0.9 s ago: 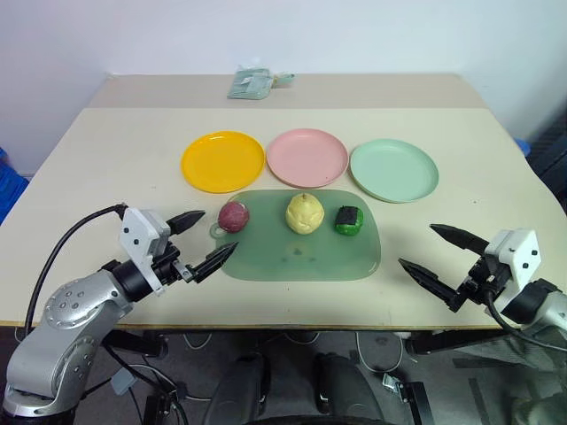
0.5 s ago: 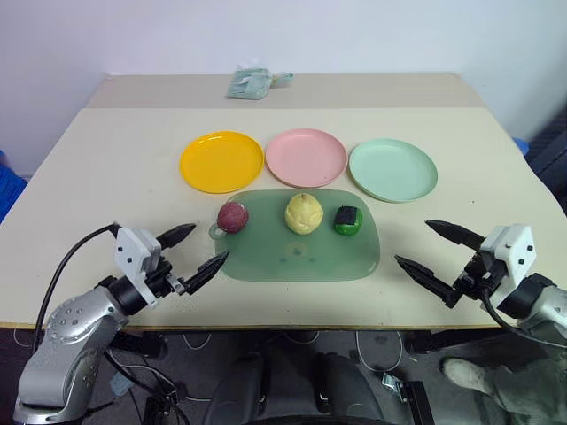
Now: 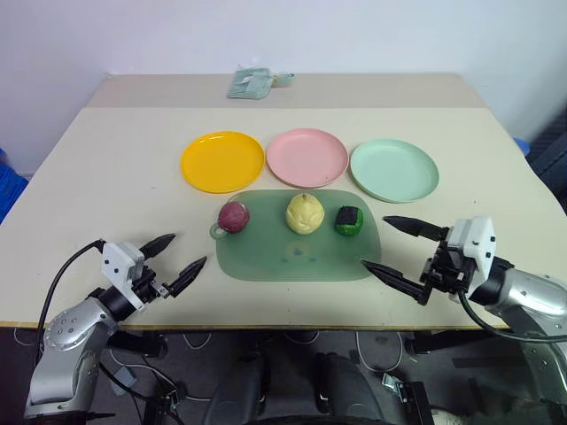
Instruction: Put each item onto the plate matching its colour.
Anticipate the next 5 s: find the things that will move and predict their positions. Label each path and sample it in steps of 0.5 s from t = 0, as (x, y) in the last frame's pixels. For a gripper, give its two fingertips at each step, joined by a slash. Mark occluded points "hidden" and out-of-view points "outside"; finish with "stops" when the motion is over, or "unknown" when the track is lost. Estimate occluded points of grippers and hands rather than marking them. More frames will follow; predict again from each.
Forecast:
purple round fruit: (233, 217) (233, 217) (233, 217) (232, 215) (248, 184) (287, 142) (289, 156) (297, 158) (292, 158) (287, 159) (285, 160)
yellow pear: (305, 213) (305, 213) (305, 213) (305, 213) (308, 213) (309, 213) (309, 213) (307, 213) (307, 213) (306, 212) (248, 158)
left gripper: (175, 234)/(207, 256) (195, 202)/(229, 222) (209, 194)/(242, 208) (219, 204)/(243, 214) (237, 176)/(259, 185) (277, 136)/(299, 143) (279, 148)/(308, 158) (264, 168)/(286, 194) (294, 187)/(310, 220) (307, 188)/(318, 208) (234, 138)/(255, 147)
right gripper: (382, 218)/(361, 259) (359, 219)/(341, 264) (353, 217)/(337, 262) (353, 214)/(337, 259) (360, 203)/(340, 247) (375, 175)/(345, 213) (379, 175)/(349, 213) (390, 207)/(360, 245) (408, 220)/(375, 253) (409, 218)/(374, 253) (399, 204)/(365, 240)

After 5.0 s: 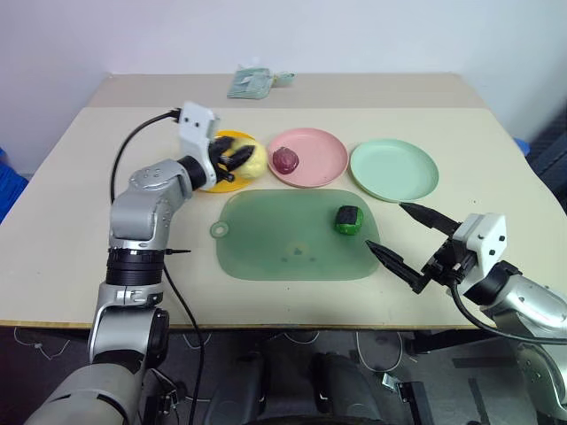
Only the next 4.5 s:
yellow pear: (248, 158) (195, 153) (218, 152) (220, 155) (219, 156) (219, 156) (217, 157) stops
green fruit with black patch: (349, 220) (354, 221) (354, 221) (351, 221) (348, 220) (348, 218) (362, 164) (390, 166) (402, 175) (405, 176)
left gripper: (234, 138)/(255, 147) (184, 141)/(199, 141) (204, 138)/(221, 137) (207, 127)/(236, 130) (233, 164)/(256, 191) (245, 188)/(262, 227) (238, 196)/(257, 234) (231, 190)/(255, 226) (211, 194)/(242, 224) (194, 209)/(229, 234)
right gripper: (399, 204)/(365, 240) (388, 197)/(358, 235) (388, 197)/(358, 234) (374, 193)/(344, 230) (353, 198)/(326, 228) (356, 206)/(329, 223) (377, 158)/(344, 168) (396, 139)/(361, 154) (405, 168)/(371, 191) (414, 205)/(382, 229)

